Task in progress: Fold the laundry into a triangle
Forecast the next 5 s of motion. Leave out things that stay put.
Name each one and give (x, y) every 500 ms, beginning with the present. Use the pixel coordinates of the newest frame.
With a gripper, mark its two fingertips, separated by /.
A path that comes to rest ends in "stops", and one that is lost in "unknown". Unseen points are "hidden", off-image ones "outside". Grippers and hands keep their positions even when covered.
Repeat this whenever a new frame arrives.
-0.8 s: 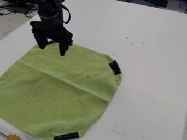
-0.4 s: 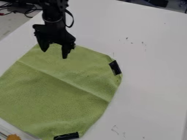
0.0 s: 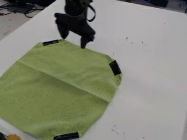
green cloth with black tape: (57, 89) (57, 89) (57, 89) (59, 87) (61, 86) (57, 85) (52, 89) (50, 91) stops
black robot gripper: (64, 39)/(83, 48) (98, 51)/(116, 58) (104, 67)/(122, 72) (111, 63)/(124, 67) (113, 64)/(116, 65) (94, 39)/(97, 39) (64, 57)/(67, 56) (45, 75)/(49, 74) (36, 75)/(46, 74) (39, 58)/(57, 60) (51, 40)/(70, 47)

